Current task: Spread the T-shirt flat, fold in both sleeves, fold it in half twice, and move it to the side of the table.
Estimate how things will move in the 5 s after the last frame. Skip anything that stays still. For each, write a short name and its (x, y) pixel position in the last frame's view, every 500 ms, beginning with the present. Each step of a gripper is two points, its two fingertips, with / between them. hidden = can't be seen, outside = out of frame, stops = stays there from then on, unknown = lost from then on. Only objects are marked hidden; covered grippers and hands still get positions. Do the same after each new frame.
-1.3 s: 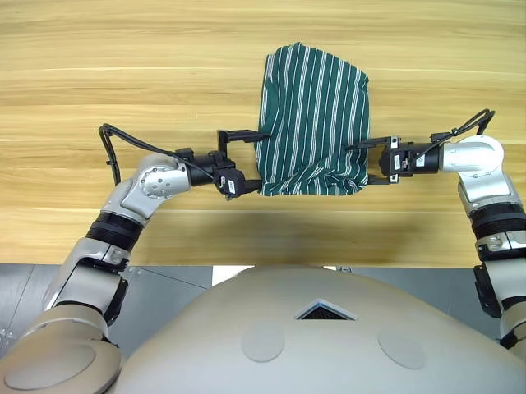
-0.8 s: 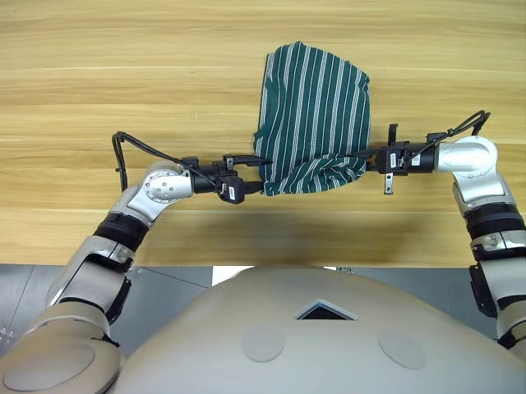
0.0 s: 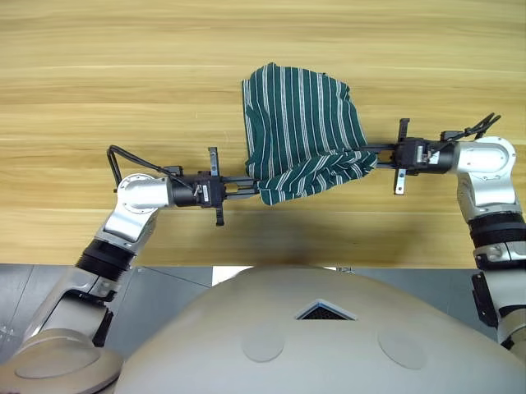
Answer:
green striped T-shirt: (305, 133) (307, 120) (307, 109) (306, 108) (305, 107) (305, 106) (305, 104) (304, 105) (303, 115) (304, 113) (324, 103)
left gripper: (269, 181)/(269, 187) (260, 129)/(260, 134) (261, 89)/(261, 94) (245, 67)/(262, 83) (228, 44)/(262, 73) (236, 50)/(276, 89) (260, 77)/(293, 120) (254, 78)/(285, 122) (225, 56)/(265, 106) (170, 3)/(233, 51) (161, 4)/(226, 48)
right gripper: (353, 149)/(354, 159) (362, 122)/(362, 130) (352, 89)/(352, 94) (334, 76)/(332, 95) (316, 64)/(311, 95) (306, 53)/(299, 91) (315, 43)/(305, 78) (338, 24)/(325, 56) (350, 18)/(339, 51) (314, 77)/(310, 109) (329, 95)/(321, 119)

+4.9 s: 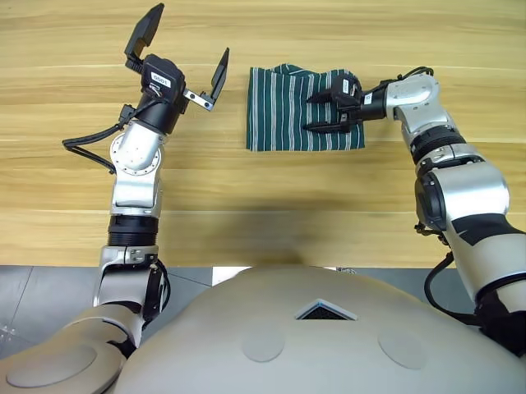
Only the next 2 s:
green striped T-shirt: (304, 110) (404, 76) (456, 80) stops
left gripper: (163, 3)/(228, 48) (154, 8)/(220, 50) (142, 34)/(208, 67) (110, 50)/(174, 67) (77, 67)/(141, 68)
right gripper: (307, 100)/(302, 127) (417, 74)/(393, 86) (468, 75)/(441, 83) (441, 56)/(411, 64) (413, 37)/(381, 46)

